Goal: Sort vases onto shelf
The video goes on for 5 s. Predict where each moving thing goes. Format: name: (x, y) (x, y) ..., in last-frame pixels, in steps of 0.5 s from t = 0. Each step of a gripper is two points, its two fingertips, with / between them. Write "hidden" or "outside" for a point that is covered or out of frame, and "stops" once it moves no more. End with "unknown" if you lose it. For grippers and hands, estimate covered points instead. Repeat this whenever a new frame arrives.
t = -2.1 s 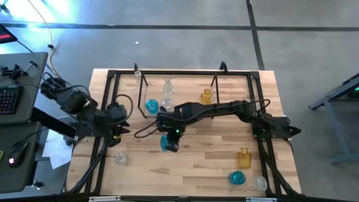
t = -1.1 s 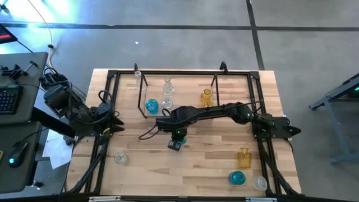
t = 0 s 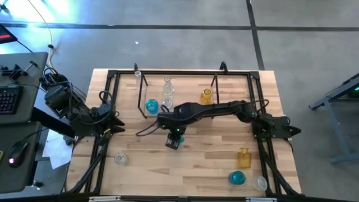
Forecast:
teal square glass vase: (177, 137) (177, 137) (177, 137) (177, 137) (177, 138) (179, 141) (180, 143) (182, 144) (182, 143) (171, 125) (149, 94)
robot's left gripper: (125, 125)/(125, 130) (134, 122)/(135, 128) (167, 129)/(167, 135) (173, 140)/(173, 146) (177, 135)/(177, 143) (176, 137)/(177, 145) (177, 136)/(178, 144) (177, 139)/(177, 144) (178, 141)/(179, 142) (172, 130)/(172, 131) (141, 95)/(142, 96)
robot's right gripper: (172, 139)/(174, 135) (177, 112)/(179, 107) (198, 95)/(200, 89) (218, 87)/(220, 80) (224, 88)/(226, 81) (224, 88)/(226, 82) (224, 89)/(225, 82) (224, 89)/(226, 83) (225, 92)/(226, 85) (226, 94)/(227, 87) (226, 90)/(227, 84)

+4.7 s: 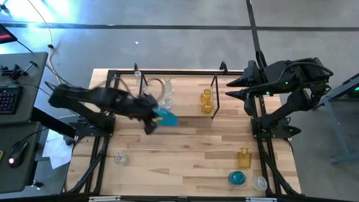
teal square glass vase: (165, 117) (139, 79) (144, 78) (150, 80) (152, 84) (152, 86) (152, 87) (153, 88) (154, 90) stops
robot's left gripper: (160, 117)/(160, 118) (133, 81)/(134, 82) (138, 78)/(139, 79) (146, 79)/(146, 80) (148, 83)/(149, 84) (148, 82)/(148, 83) (149, 84)/(149, 85) (151, 84)/(151, 85) stops

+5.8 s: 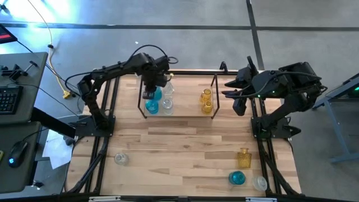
robot's left gripper: (153, 91)/(153, 92) (151, 90)/(151, 91) (150, 92)/(149, 94) (149, 90)/(149, 93) (149, 89)/(149, 93) (149, 84)/(149, 88) (150, 75)/(150, 78) (148, 77)/(148, 77) (146, 81)/(146, 81) (147, 82)/(147, 82) (148, 79)/(148, 79)

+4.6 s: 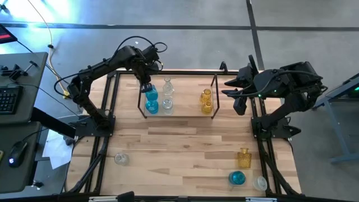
robot's left gripper: (148, 82)/(148, 82) (150, 79)/(150, 79) (147, 81)/(147, 81) (146, 84)/(146, 84) (149, 85)/(149, 85) (148, 84)/(148, 84) (147, 71)/(147, 71) (146, 66)/(146, 68) (160, 91)/(162, 97) (183, 126)/(184, 132) (163, 127)/(163, 134)
robot's right gripper: (222, 91)/(224, 85) (222, 91)/(224, 85) (222, 92)/(224, 86) (222, 92)/(224, 86) (222, 92)/(224, 86) (222, 92)/(224, 86) (222, 92)/(224, 86) (223, 92)/(225, 86) (228, 93)/(229, 87) (239, 98)/(239, 92) (228, 109)/(229, 103)

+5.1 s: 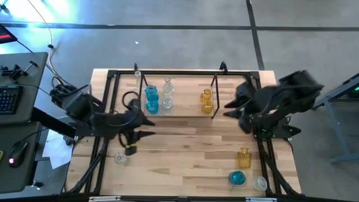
robot's left gripper: (156, 125)/(157, 132) (141, 110)/(142, 117) (125, 92)/(126, 98) (132, 83)/(136, 89) (135, 89)/(138, 96) (136, 89)/(138, 96) (136, 90)/(138, 96) (129, 82)/(131, 88) (123, 78)/(126, 84) (120, 68)/(124, 72) (125, 63)/(130, 66)
robot's right gripper: (223, 115)/(224, 109) (209, 145)/(211, 139) (216, 156)/(218, 151) (206, 140)/(209, 134) (224, 159)/(226, 153) (238, 179)/(242, 175) (233, 163)/(238, 161) (214, 134)/(219, 131) (203, 126)/(205, 121) (202, 121)/(203, 116) (204, 112)/(204, 106)

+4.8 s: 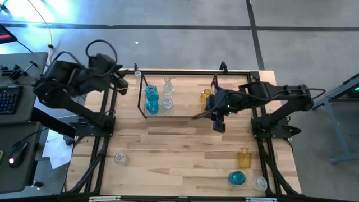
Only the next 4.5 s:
robot's left gripper: (123, 65)/(128, 69) (119, 53)/(123, 58) (127, 49)/(130, 54) (134, 59)/(136, 63) (135, 61)/(136, 65) (134, 61)/(135, 64) (132, 68)/(134, 71) (134, 65)/(136, 69) (129, 74)/(131, 79) (133, 69)/(135, 75)
robot's right gripper: (204, 116)/(205, 110) (203, 106)/(204, 101) (204, 98)/(205, 93) (207, 91)/(209, 86) (214, 82)/(216, 78) (214, 82)/(216, 78) (215, 83)/(217, 78) (218, 84)/(220, 79) (222, 83)/(224, 78) (222, 82)/(225, 78)

